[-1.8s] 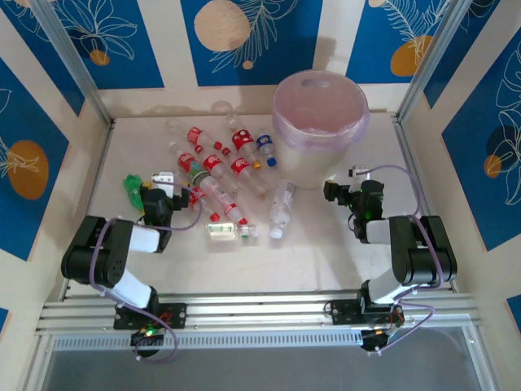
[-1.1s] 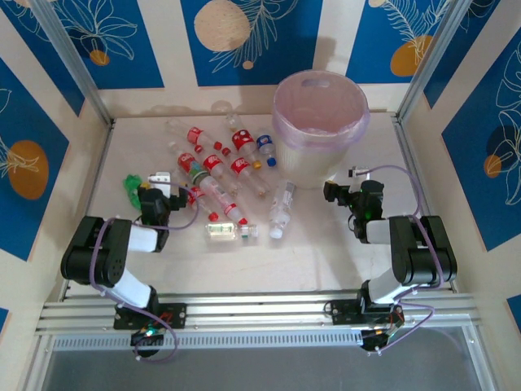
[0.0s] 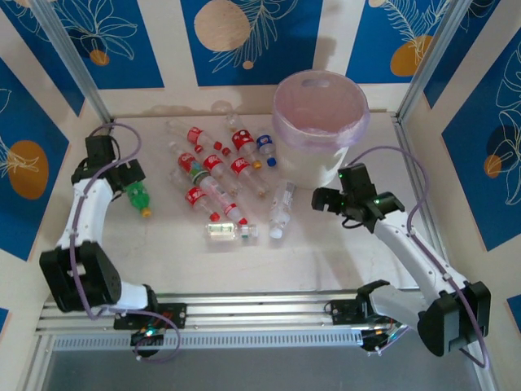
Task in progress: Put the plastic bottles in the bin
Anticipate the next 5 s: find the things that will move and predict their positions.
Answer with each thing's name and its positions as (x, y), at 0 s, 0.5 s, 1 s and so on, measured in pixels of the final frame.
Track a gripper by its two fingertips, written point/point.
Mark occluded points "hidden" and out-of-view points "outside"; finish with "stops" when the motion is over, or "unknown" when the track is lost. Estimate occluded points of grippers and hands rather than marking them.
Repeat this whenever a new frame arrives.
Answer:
green bottle with yellow cap: (137, 194) (140, 195) (143, 195) (146, 196) (197, 180) (229, 175) (235, 173) (241, 169) (277, 116) (304, 100) (317, 97)
robot's left gripper: (106, 186)/(135, 174) (122, 192)/(143, 181) (131, 189)/(144, 180) (137, 192)/(149, 182) (206, 166)/(216, 158) (229, 170)/(236, 160) (231, 165)/(237, 154) (213, 163)/(222, 145) (194, 179)/(210, 161) (191, 184)/(209, 167) (189, 190)/(208, 174)
robot's right gripper: (321, 200)/(351, 204) (313, 216)/(343, 222) (315, 212)/(345, 218) (304, 205)/(332, 206) (234, 204)/(254, 199) (227, 181)/(247, 180) (226, 180)/(241, 180) (233, 179)/(247, 177) (268, 129)/(285, 124) (309, 88)/(326, 87) (310, 109)/(326, 109)

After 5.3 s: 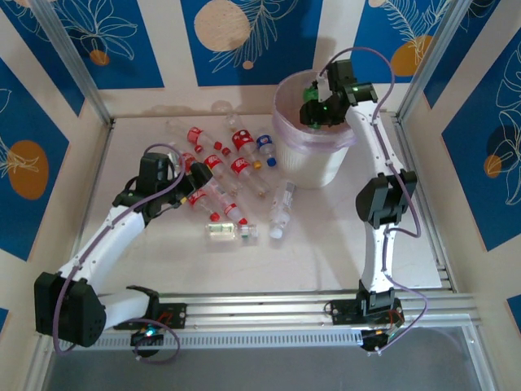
green bottle with yellow cap: (312, 107) (308, 117) hidden hidden hidden hidden hidden hidden hidden hidden hidden
robot's left gripper: (190, 192)/(209, 175) (190, 195)/(209, 178) (189, 199)/(209, 182) (186, 201)/(208, 186) (181, 202)/(202, 187) (177, 197)/(194, 181) (176, 197)/(189, 183) (169, 186)/(180, 174) (166, 180)/(181, 164) (173, 196)/(186, 181) (172, 185)/(182, 172)
robot's right gripper: (306, 119)/(321, 119) (302, 134)/(319, 133) (300, 136)/(320, 135) (300, 116)/(325, 114) (315, 105)/(346, 99) (310, 152)/(339, 147) (312, 165)/(341, 161) (301, 173)/(328, 165) (254, 184)/(278, 172) (269, 184)/(294, 174) (276, 191)/(302, 182)

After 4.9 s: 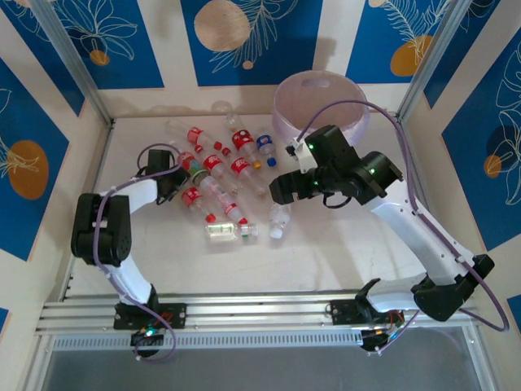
clear cola bottle with red cap: (190, 195) (210, 178) (239, 176) (247, 179) (247, 181) (248, 180) (262, 151) (293, 86) (314, 72) (312, 96) (312, 114)
robot's left gripper: (174, 189)/(184, 177) (195, 167)/(205, 156) (222, 166)/(230, 155) (226, 169)/(234, 159) (228, 171)/(236, 160) (227, 172)/(237, 157) (209, 170)/(219, 153) (208, 181)/(220, 163) (202, 191)/(215, 174) (199, 198)/(213, 181) (198, 204)/(213, 187)
robot's right gripper: (276, 191)/(301, 181) (249, 190)/(274, 182) (231, 193)/(255, 187) (240, 186)/(264, 178) (240, 187)/(259, 179) (242, 188)/(257, 181) (244, 172)/(258, 166) (276, 100)/(295, 92) (315, 77)/(332, 75) (308, 116)/(323, 114) (306, 117)/(327, 115)

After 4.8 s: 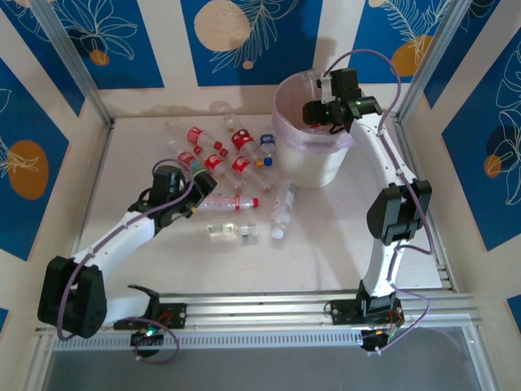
clear cola bottle with red cap: (313, 103) (310, 129) (310, 129) (310, 129) (310, 129) (310, 129) (310, 129) (310, 129) (310, 129) hidden (310, 129)
short clear bottle with pale label: (230, 231) (230, 231) (230, 231) (230, 231) (230, 231) (230, 231) (230, 231) (230, 230) (229, 224) (254, 154) (296, 102)
robot's left gripper: (199, 201)/(213, 184) (197, 205)/(212, 188) (196, 208)/(211, 190) (191, 216)/(206, 196) (190, 238)/(206, 218) (198, 239)/(211, 219) (198, 250)/(209, 228) (191, 244)/(200, 222) (182, 232)/(193, 211) (196, 216)/(210, 196) (207, 215)/(223, 197)
robot's right gripper: (309, 115)/(326, 113) (305, 118)/(328, 116) (308, 87)/(335, 84) (310, 108)/(338, 102) (253, 218)/(265, 197) (245, 244)/(249, 222) (239, 245)/(243, 226) (236, 240)/(240, 227) (237, 238)/(241, 224) (249, 176)/(260, 161) (302, 105)/(319, 99)

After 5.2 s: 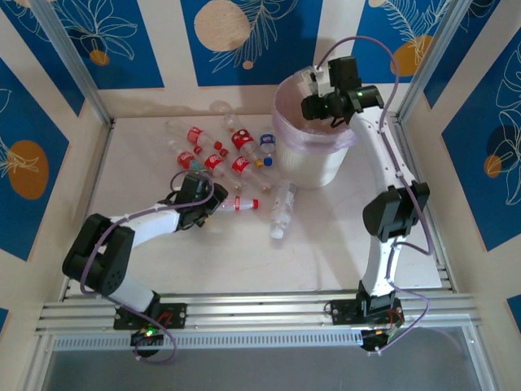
whitish bottle with red cap: (225, 204) (224, 205) (222, 206) (219, 206) (219, 206) (225, 202) (232, 197) (238, 190) (242, 173) (290, 106) (315, 87)
robot's left gripper: (208, 213)/(223, 196) (208, 210)/(222, 194) (208, 210)/(221, 195) (210, 208)/(220, 196) (208, 208)/(216, 198) (218, 200)/(228, 190) (228, 194)/(238, 184) (226, 196)/(240, 181) (208, 196)/(223, 180) (200, 196)/(216, 179) (199, 196)/(214, 179)
robot's right gripper: (308, 109)/(323, 105) (302, 132)/(316, 129) (296, 136)/(321, 129) (304, 104)/(335, 94) (271, 182)/(296, 167) (243, 221)/(265, 210) (236, 210)/(250, 207) (238, 209)/(246, 207) (247, 199)/(254, 196) (291, 124)/(300, 120) (317, 106)/(325, 104)

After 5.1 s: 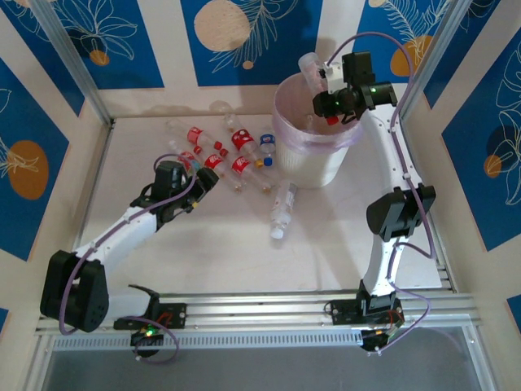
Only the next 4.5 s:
whitish bottle with red cap: (318, 86) (313, 101) hidden hidden hidden hidden hidden hidden hidden hidden
bottle with red and green label: (190, 165) (190, 165) (190, 165) (190, 165) (190, 165) (189, 166) (190, 168) (208, 168) (225, 181) (233, 178)
robot's left gripper: (199, 196)/(214, 179) (193, 188)/(210, 171) (188, 171)/(205, 156) (178, 164)/(196, 149) (174, 164)/(188, 150) (175, 169)/(187, 156) (176, 169)/(186, 158) (206, 160)/(215, 151) (226, 176)/(233, 166) (235, 171)/(239, 161)
robot's right gripper: (318, 107)/(326, 104) (313, 122)/(324, 119) (310, 120)/(330, 115) (313, 98)/(342, 90) (313, 136)/(343, 127) (316, 151)/(346, 145) (314, 155)/(343, 148) (260, 188)/(286, 178) (235, 189)/(258, 186) (226, 189)/(245, 189)

